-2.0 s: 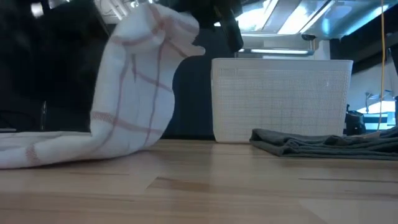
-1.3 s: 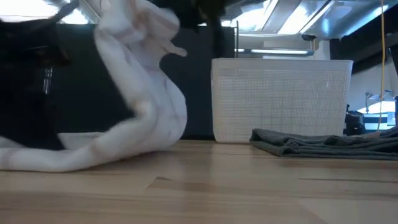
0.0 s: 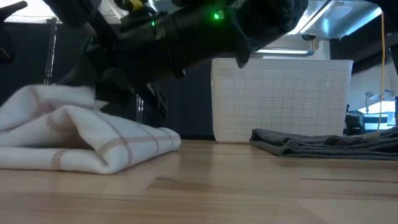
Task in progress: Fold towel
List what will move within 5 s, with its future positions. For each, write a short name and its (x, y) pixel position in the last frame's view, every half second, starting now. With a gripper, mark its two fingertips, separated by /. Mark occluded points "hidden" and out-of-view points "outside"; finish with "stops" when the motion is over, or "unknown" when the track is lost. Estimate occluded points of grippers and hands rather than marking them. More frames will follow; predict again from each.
white towel with red stripes: (73, 134) (72, 136) (72, 139) (72, 144) (72, 151) (72, 151) (75, 151) (78, 151) (77, 146) (76, 140) (76, 135)
right gripper: (40, 101)/(48, 104) (40, 86)/(50, 89) (44, 63)/(58, 69) (53, 77)/(68, 83) (70, 146)/(84, 147) (22, 65)/(72, 76) (77, 92)/(104, 98) (132, 119)/(137, 120) (165, 97)/(171, 100) (200, 70)/(207, 77) (221, 51)/(228, 60)

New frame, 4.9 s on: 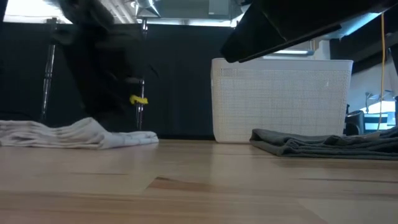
white towel with red stripes: (75, 135) (83, 134) (79, 133) stops
left gripper: (93, 127)/(102, 127) (109, 133)/(122, 133) (107, 102)/(124, 98) (115, 70)/(121, 67) (92, 65)/(96, 63) (86, 72)/(90, 70) stops
right gripper: (221, 52)/(229, 61) (218, 47)/(225, 57) (217, 47)/(224, 56) (209, 46)/(215, 53) (251, 34)/(256, 39) (288, 89)/(295, 99) (292, 125)/(299, 137) (289, 130)/(296, 142) (285, 130)/(286, 142) (284, 132)/(285, 137) (274, 130)/(276, 133)

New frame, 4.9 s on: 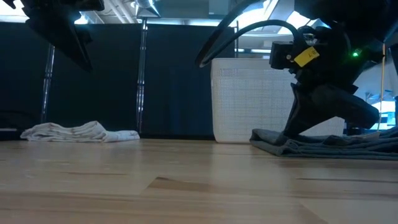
dark gray towel: (339, 144) (309, 145) (241, 149) (229, 151) (228, 151) (225, 151) (187, 125) (165, 114) (177, 136) (180, 152) (181, 156)
left gripper: (88, 72)/(93, 70) (88, 72)/(93, 70) (88, 72)/(93, 70) (89, 71)/(94, 69) (91, 70)/(95, 68) (94, 67)/(98, 65) (106, 58)/(112, 56) (116, 70)/(123, 66) (127, 111)/(139, 108) (139, 139)/(157, 135) (135, 142)/(154, 139)
right gripper: (284, 133)/(285, 137) (234, 116)/(238, 119) (151, 113)/(155, 118) (189, 78)/(196, 84) (174, 98)/(182, 105) (161, 136)/(168, 141) outside outside (234, 45)/(238, 47) (233, 68)/(239, 71) (176, 64)/(184, 70)

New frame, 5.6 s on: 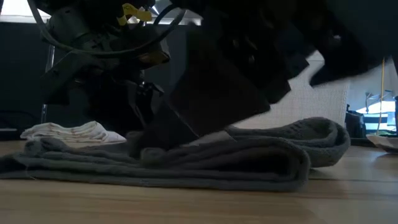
dark gray towel: (183, 156) (187, 118) (190, 117) (189, 122) (186, 120) (184, 121) (176, 129) (172, 137) (174, 135) (174, 134) (174, 118)
left gripper: (140, 142)/(149, 141) (147, 100)/(154, 98) (164, 34)/(169, 31) (165, 23)/(170, 20) (164, 16)/(169, 14) (180, 14)/(184, 11) (191, 23)/(195, 20) (196, 37)/(200, 33) (197, 38)/(201, 33) (197, 38)/(201, 33) outside
right gripper: (132, 149)/(138, 157) (169, 11)/(175, 16) outside outside outside outside outside (172, 116)/(196, 138) (196, 99)/(219, 121) (198, 113)/(207, 128) outside

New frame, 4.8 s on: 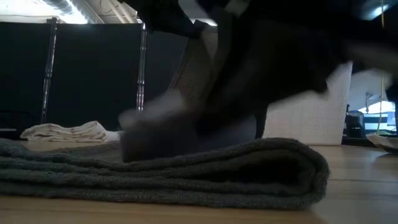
dark gray towel: (174, 134) (154, 78) (185, 50) (250, 77) (236, 104) (236, 110) (238, 110) (253, 111) (273, 119) (271, 128) (271, 128)
left gripper: (197, 38)/(201, 33) outside outside outside outside outside outside outside (80, 94)/(93, 92) (60, 143)/(73, 137) (56, 146)/(65, 143)
right gripper: (199, 121)/(200, 132) outside outside outside outside outside outside outside (297, 26)/(304, 33) (306, 72)/(314, 82) (310, 73)/(318, 83)

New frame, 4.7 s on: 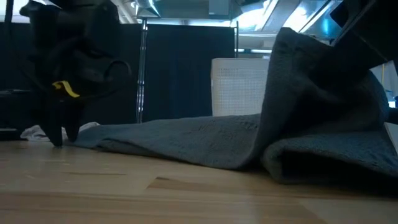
dark gray towel: (271, 128) (272, 128) (243, 128) (240, 128) (239, 129) (239, 131) (239, 131) (236, 138) (218, 130) (231, 100) (280, 96)
left gripper: (58, 146)/(73, 141) (54, 146)/(60, 145) (0, 128)/(6, 125) (0, 120)/(7, 117) outside outside outside outside outside outside outside
right gripper: (308, 73)/(316, 83) (312, 73)/(319, 83) (315, 69)/(323, 78) (318, 65)/(325, 74) (319, 63)/(326, 73) (318, 63)/(325, 72) (317, 62)/(324, 71) (312, 78)/(322, 89) (303, 103)/(317, 117) outside outside

